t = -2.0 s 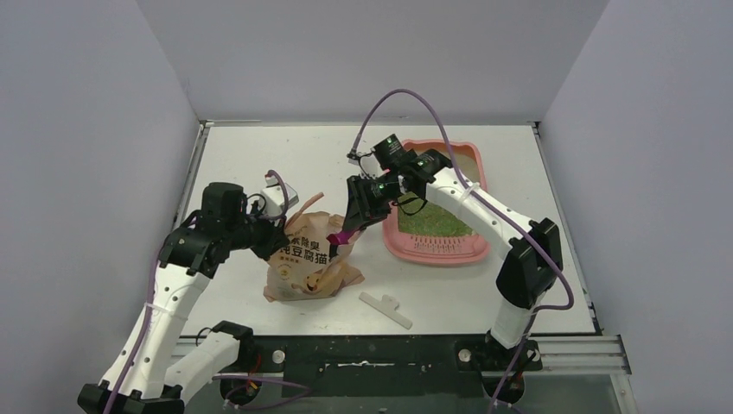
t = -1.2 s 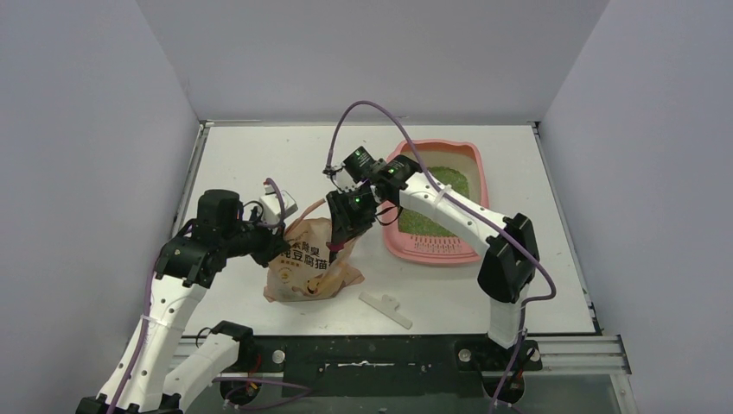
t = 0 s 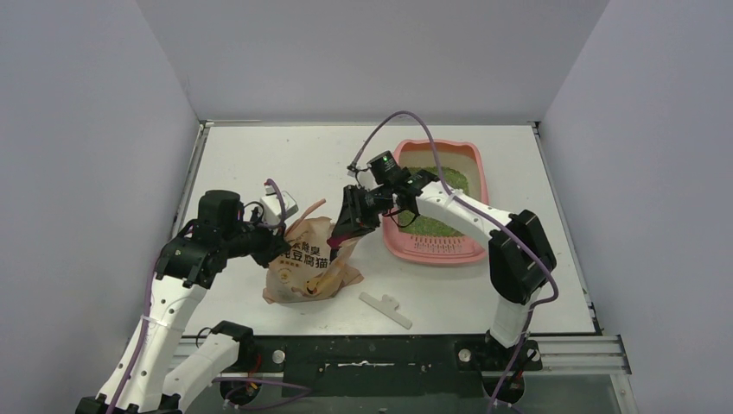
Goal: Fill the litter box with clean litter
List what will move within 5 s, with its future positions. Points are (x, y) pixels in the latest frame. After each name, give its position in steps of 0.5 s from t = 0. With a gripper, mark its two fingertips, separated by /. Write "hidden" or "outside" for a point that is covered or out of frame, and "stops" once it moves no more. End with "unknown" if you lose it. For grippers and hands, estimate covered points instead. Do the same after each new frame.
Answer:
magenta litter scoop: (336, 242) (337, 234) (335, 244) (337, 243) (338, 237) (340, 231) (345, 225) (351, 223) (358, 228) (344, 239) (336, 245)
robot's right gripper: (333, 236)/(339, 238) (341, 224)/(347, 227) (332, 241)/(339, 239) (339, 237)/(346, 238) (336, 227)/(340, 230) (339, 221)/(342, 225) (349, 215)/(351, 220) (363, 211)/(365, 217) (375, 215)/(377, 220) (351, 219)/(357, 220) (330, 242)/(337, 240)

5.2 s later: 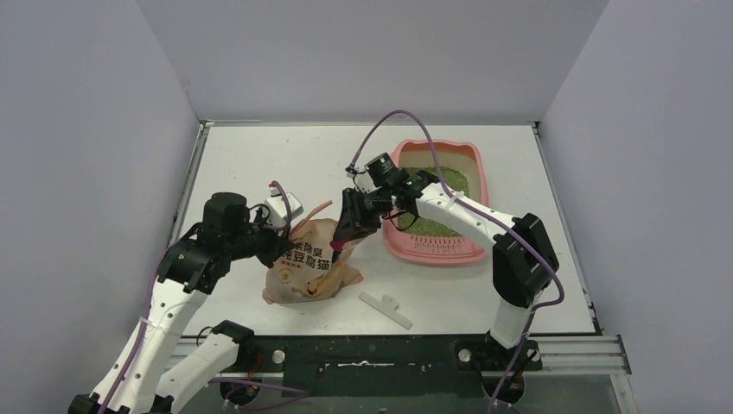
magenta litter scoop: (337, 245) (339, 236) (345, 229) (351, 224) (358, 226) (360, 228) (360, 226) (360, 227) (364, 229) (375, 221) (407, 201)
robot's right gripper: (335, 240)/(342, 240) (336, 228)/(340, 231) (349, 216)/(350, 222) (359, 214)/(360, 220) (375, 215)/(376, 221) (382, 214)/(383, 220) (378, 217)/(378, 223) (374, 217)/(375, 223) (386, 219)/(387, 224) (402, 213)/(402, 218) (443, 191)/(443, 197)

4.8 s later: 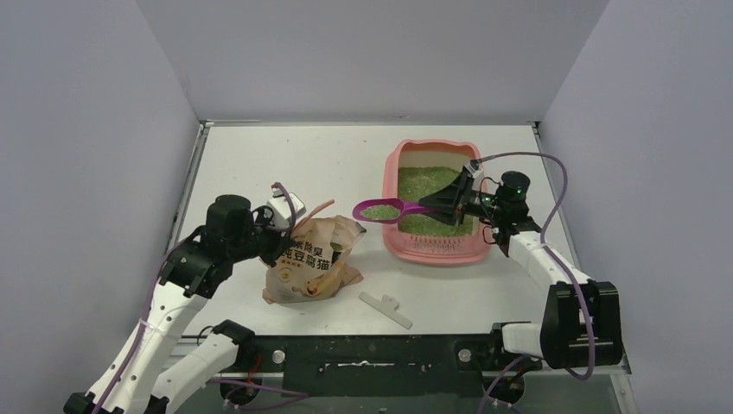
magenta litter scoop: (389, 209) (439, 187) (445, 184) (444, 178) (442, 171) (457, 181) (465, 205) (463, 200) (392, 203) (361, 225) (346, 223)
robot's right gripper: (420, 202)/(420, 207) (467, 186)/(467, 193) (473, 187)/(474, 194) (454, 172)/(458, 178) (456, 165)/(460, 171) (470, 173)/(474, 180) (465, 220)/(471, 226) (485, 192)/(493, 195) (421, 193)/(426, 194) (382, 212)/(387, 213) (358, 210)/(364, 210)

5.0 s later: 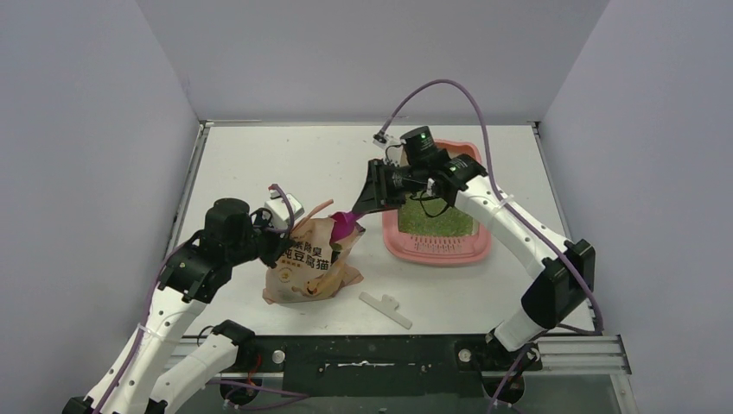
magenta litter scoop: (346, 223) (339, 241) (339, 245) (337, 245) (338, 239) (340, 232) (344, 228) (350, 222) (356, 221) (352, 226) (342, 243)
robot's right gripper: (354, 211)/(361, 212) (337, 241)/(344, 239) (341, 237)/(349, 235) (334, 240)/(340, 240) (333, 233)/(339, 236) (334, 224)/(338, 229) (345, 215)/(347, 221) (361, 207)/(363, 213) (372, 211)/(374, 216) (374, 216)/(377, 221) (335, 240)/(343, 239)

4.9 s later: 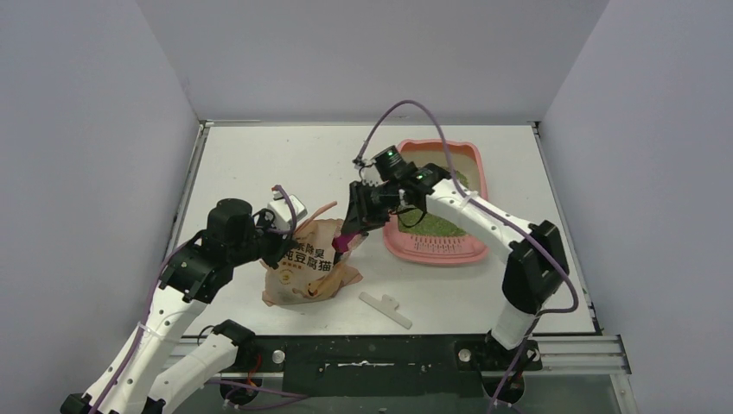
magenta litter scoop: (342, 242) (340, 244) (342, 234) (347, 231) (357, 227) (360, 232) (359, 234) (361, 229) (364, 227) (378, 217) (415, 205)
robot's right gripper: (344, 233)/(351, 233) (337, 240)/(343, 241) (339, 226)/(343, 230) (353, 220)/(355, 225) (371, 216)/(373, 221) (379, 221)/(381, 226) (372, 224)/(374, 230) (380, 218)/(382, 224) (389, 215)/(390, 220) (406, 208)/(407, 212) (446, 198)/(446, 203)

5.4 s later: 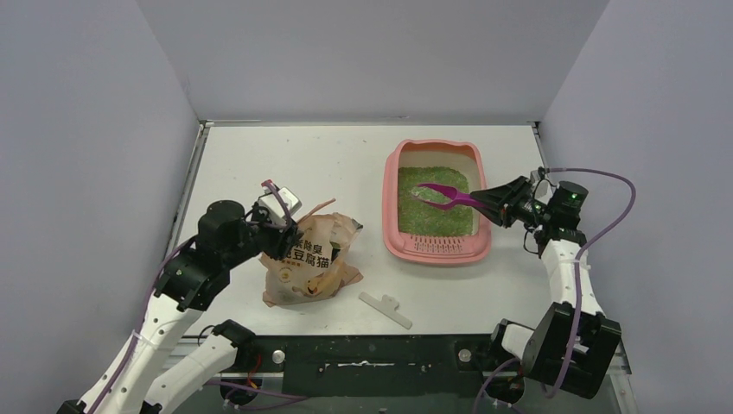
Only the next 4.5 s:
magenta litter scoop: (444, 197) (451, 189) (448, 180) (455, 198) (460, 221) (462, 225) (474, 216) (463, 202) (470, 200) (463, 199)
robot's left gripper: (290, 220)/(302, 231) (275, 210)/(296, 226) (268, 209)/(291, 227) stops
robot's right gripper: (471, 195)/(472, 201) (471, 187)/(474, 193) (466, 168)/(470, 174) (470, 202)/(473, 208) (478, 221)/(481, 228) (484, 220)/(488, 226) (497, 211)/(503, 217) (472, 193)/(481, 196) (467, 202)/(475, 205) (484, 189)/(491, 194)

